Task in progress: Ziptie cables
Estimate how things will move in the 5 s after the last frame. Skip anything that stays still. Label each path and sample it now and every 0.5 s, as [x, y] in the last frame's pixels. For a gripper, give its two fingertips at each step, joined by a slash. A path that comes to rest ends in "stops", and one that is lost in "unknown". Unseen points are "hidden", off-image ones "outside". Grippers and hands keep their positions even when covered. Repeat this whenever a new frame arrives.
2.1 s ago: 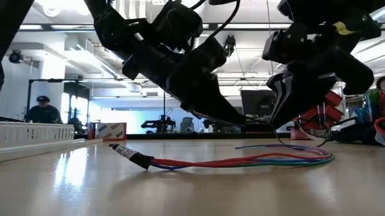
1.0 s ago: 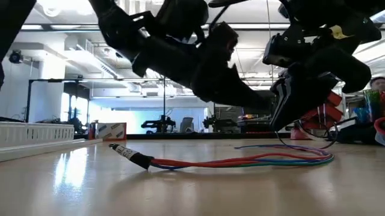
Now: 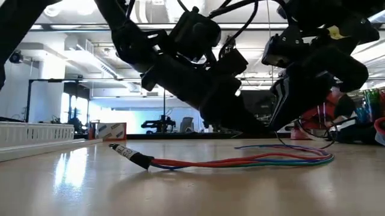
black zip tie: [295, 136] [289, 134] [229, 138] [219, 138] [211, 136] stops
left gripper: [268, 133]/[266, 130] [249, 134]/[248, 131] [151, 148]/[152, 145] [160, 117]/[140, 122] [177, 86]/[139, 99] [206, 72]/[162, 86] [158, 84]/[142, 78] [95, 112]/[95, 105] [61, 122]/[53, 121] [36, 120]/[27, 119] [32, 131]/[31, 128]
right gripper: [274, 131]/[269, 127] [273, 130]/[268, 125] [282, 140]/[276, 136] [284, 141]/[277, 137] [284, 137]/[276, 133] [312, 119]/[296, 118] [321, 140]/[297, 136] [321, 147]/[295, 144] [320, 142]/[292, 138] [316, 145]/[285, 139] [320, 146]/[289, 141]

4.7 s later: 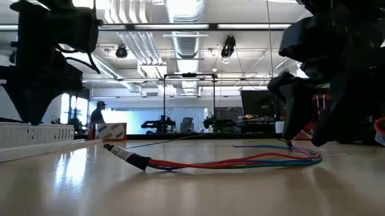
multicolored cable bundle: [230, 161] [230, 161] [230, 161] [230, 161] [296, 74] [354, 14] [336, 13] [322, 17] [322, 15] [322, 16] [322, 21]
black zip tie: [211, 134] [211, 134] [211, 134] [211, 134] [236, 112] [312, 68] [318, 15] [344, 15] [322, 16] [311, 15] [307, 16]
white slotted cable duct: [30, 134] [36, 134] [60, 98] [105, 89] [147, 106] [174, 122] [179, 136] stops
left gripper: [36, 125]/[31, 124] [29, 136]/[31, 130] [66, 99]/[67, 95] [147, 76]/[148, 72] [182, 95]/[183, 91] [209, 112]/[209, 109] [216, 106]/[207, 106] [217, 47]/[191, 48] [240, 64]/[242, 50] [255, 49]/[249, 42] [266, 57]/[263, 44]
right gripper: [316, 145]/[287, 140] [323, 147]/[291, 142] [330, 152]/[300, 148] [319, 162]/[299, 156] outside outside outside outside outside outside outside

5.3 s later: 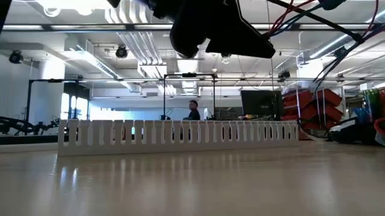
multicolored cable bundle: [322, 21] [303, 36] [265, 40] [233, 27] [228, 18] [216, 20] [202, 65] [188, 106] [185, 115] [181, 123] [177, 134]
black zip tie: [313, 16] [309, 98] [289, 127] [275, 74] [293, 52] [301, 41] [316, 41] [322, 60] [316, 67] [313, 69] [313, 69]
left gripper: [274, 54]/[268, 40] [233, 33]/[230, 19] [209, 21]/[207, 7] outside outside [117, 8]/[113, 2] [114, 57]/[112, 48] [108, 105]/[112, 92] [100, 120]/[106, 105] [110, 109]/[112, 97] [130, 95]/[128, 90]
right gripper: outside outside outside [250, 17]/[253, 18] [219, 41]/[221, 35] [230, 61]/[229, 55] [260, 95]/[256, 91] [274, 120]/[270, 117] [273, 126]/[269, 123] [270, 126]/[267, 123] [270, 126]/[266, 123]

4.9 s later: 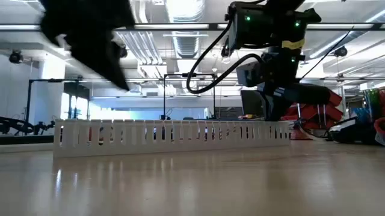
multicolored cable bundle: [177, 133] [177, 135] [177, 136] [177, 137] [177, 138] [173, 138] stops
black zip tie: [313, 69] [313, 69] [308, 71] [295, 75] [282, 80] [276, 81] [281, 79] [284, 74] [278, 68] [273, 69] [272, 69]
left gripper: [128, 90]/[125, 84] [139, 117]/[140, 113] [144, 132]/[145, 128] [137, 129]/[136, 125] [131, 125]/[126, 122] [123, 125]/[119, 121] [143, 109]/[124, 107] [169, 84]/[137, 92] [186, 62]/[149, 84] [189, 59]/[151, 81] [190, 59]/[152, 80]
right gripper: [270, 126]/[266, 123] [270, 126]/[266, 123] [269, 124]/[264, 120] [269, 119]/[261, 114] [269, 114]/[257, 107] [268, 110]/[260, 106] [278, 91]/[273, 88] [297, 72]/[293, 70] [300, 70]/[297, 67] [279, 78]/[275, 75] [276, 80]/[272, 76]

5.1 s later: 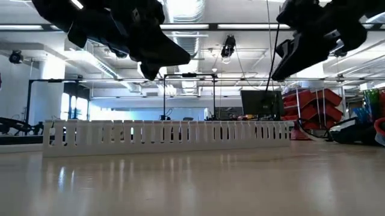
black zip tie: [271, 69] [262, 72] [253, 75] [261, 73] [268, 70] [271, 67] [274, 67] [273, 65] [258, 68] [232, 70] [223, 74]
left gripper: [190, 59]/[152, 80] [184, 65]/[146, 85] [179, 71]/[140, 91] [181, 71]/[163, 74] [183, 72]/[182, 60] [182, 72]/[181, 62] [182, 73]/[180, 64] [181, 75]/[180, 65] [178, 80]/[177, 71] [178, 82]/[177, 75] [179, 83]/[178, 77]
right gripper: [275, 80]/[271, 77] [266, 73]/[263, 69] [257, 65]/[255, 62] [260, 69]/[258, 66] [263, 70]/[260, 67] [266, 63]/[263, 60] [273, 68]/[270, 65] [273, 63]/[270, 60] [259, 65]/[256, 62] [232, 67]/[229, 64] [222, 78]/[219, 75]

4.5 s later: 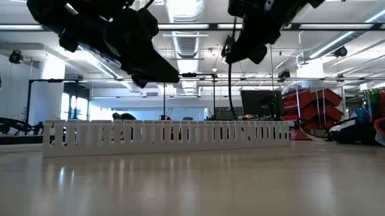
multicolored cable bundle: [171, 136] [175, 136] [179, 136] [180, 136] [187, 137] [192, 137] stops
black zip tie: [230, 69] [222, 75] [214, 80] [214, 84] [225, 80] [238, 76] [266, 67] [275, 63] [278, 63] [280, 63] [283, 63]
white slotted cable duct: [168, 137] [171, 137] [174, 136] [176, 136] [184, 136] [191, 136] stops
left gripper: [179, 80]/[178, 74] [179, 83]/[178, 77] [179, 86]/[179, 81] [194, 122]/[191, 119] [191, 130]/[186, 128] [188, 137]/[180, 136] stops
right gripper: [229, 64]/[226, 61] [221, 80]/[218, 77] [214, 96]/[210, 93] [215, 104]/[211, 101] [229, 98]/[225, 95] [244, 92]/[240, 88] [267, 84]/[263, 82] [269, 62]/[265, 59] [276, 60]/[273, 57] [276, 55]/[273, 51] [278, 50]/[275, 47]

